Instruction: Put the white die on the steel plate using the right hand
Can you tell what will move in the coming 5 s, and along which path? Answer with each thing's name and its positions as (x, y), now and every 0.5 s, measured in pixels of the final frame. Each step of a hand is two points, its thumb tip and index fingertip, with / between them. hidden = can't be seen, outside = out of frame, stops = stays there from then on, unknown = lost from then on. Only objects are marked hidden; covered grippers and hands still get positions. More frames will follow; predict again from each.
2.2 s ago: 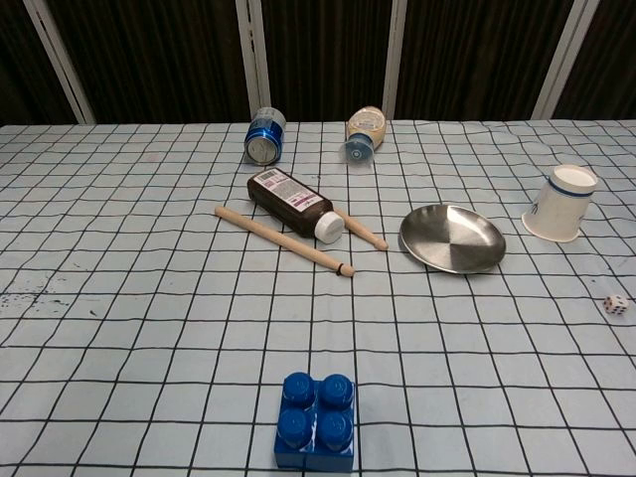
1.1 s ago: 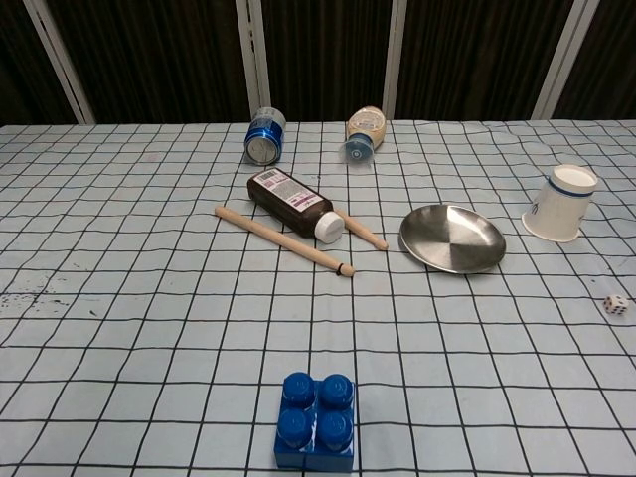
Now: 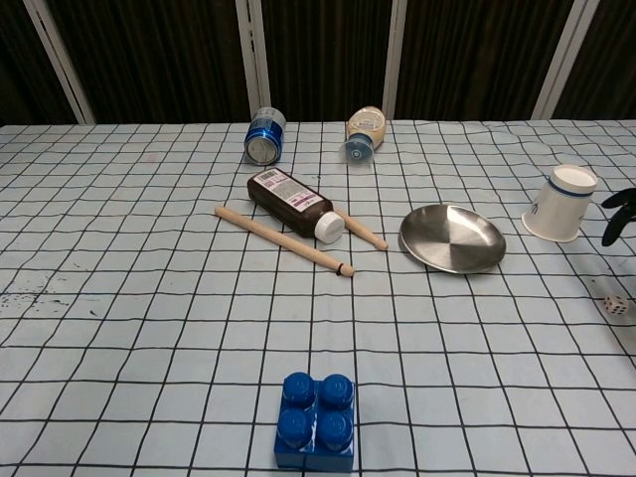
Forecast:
white die: (616, 304) (616, 304) (616, 304) (616, 304) (616, 304) (616, 304) (616, 304) (616, 304) (616, 304) (616, 304) (614, 284)
right robot hand: (634, 305)/(606, 243) (631, 313)/(606, 260) (625, 312)/(605, 271) (622, 310)/(604, 276) (622, 310)/(606, 279) (621, 312)/(607, 282) (623, 313)/(613, 289) (621, 313)/(613, 291) (615, 311)/(611, 291) (616, 309)/(614, 292) (614, 289)/(613, 271)

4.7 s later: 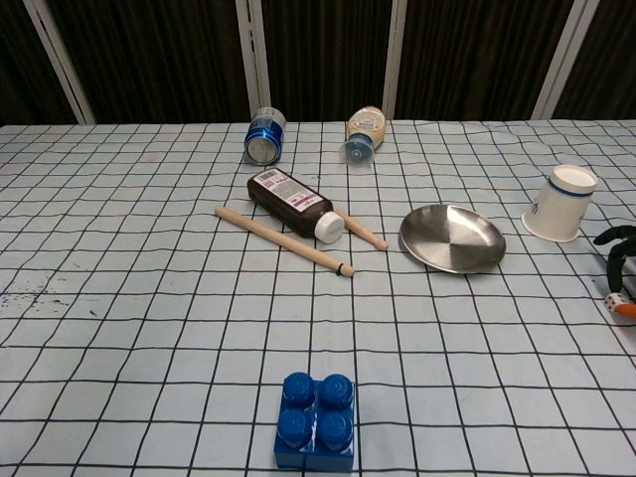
white die: (616, 304) (613, 271) (570, 215) (527, 214) (488, 220) (469, 228) (459, 242) (462, 253) stops
right robot hand: (616, 308)/(614, 291) (613, 277)/(612, 258) (572, 221)/(570, 201) (527, 220)/(524, 201) (487, 225)/(485, 208) (471, 233)/(466, 217) (463, 241)/(449, 213) (475, 233)/(444, 162) (568, 189)/(540, 113) (572, 208)/(545, 148) (572, 201)/(555, 161)

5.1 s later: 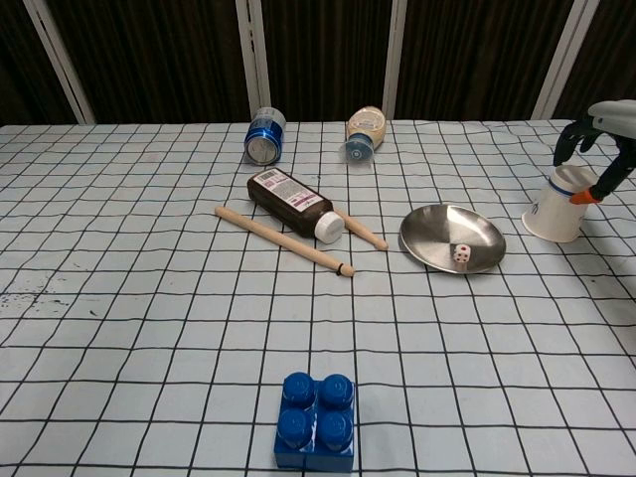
white paper cup with blue stripe: (560, 204) (565, 205) (561, 202) (539, 200) (497, 209) (468, 215) (461, 215) (472, 219) (463, 229) (462, 221) (476, 221)
round steel plate: (452, 238) (452, 238) (452, 238) (452, 238) (452, 238) (452, 238) (452, 238) (459, 236) (462, 246) (463, 244) (469, 240)
right robot hand: (571, 200)/(556, 164) (576, 198)/(561, 166) (572, 193)/(559, 162) (551, 191)/(533, 159) (508, 200)/(488, 168) (477, 206)/(458, 175) (467, 206)/(450, 176) (479, 211)/(461, 180) (471, 221)/(450, 189) (472, 213)/(453, 183) (485, 215)/(466, 184)

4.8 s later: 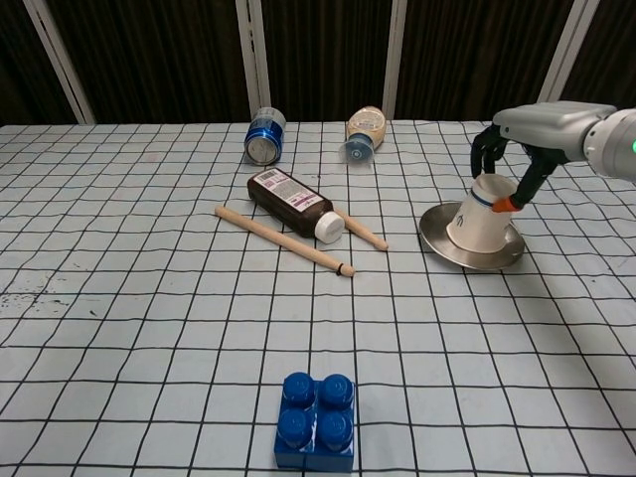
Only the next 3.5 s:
white paper cup with blue stripe: (483, 215) (465, 232) (465, 217) (499, 182) (569, 181) (569, 204) stops
round steel plate: (472, 236) (464, 245) (454, 241) stops
right robot hand: (494, 207)/(476, 178) (472, 227)/(451, 194) (474, 210)/(455, 178) (509, 175)/(490, 142) (577, 172)/(560, 143) (576, 196)/(558, 167) outside outside

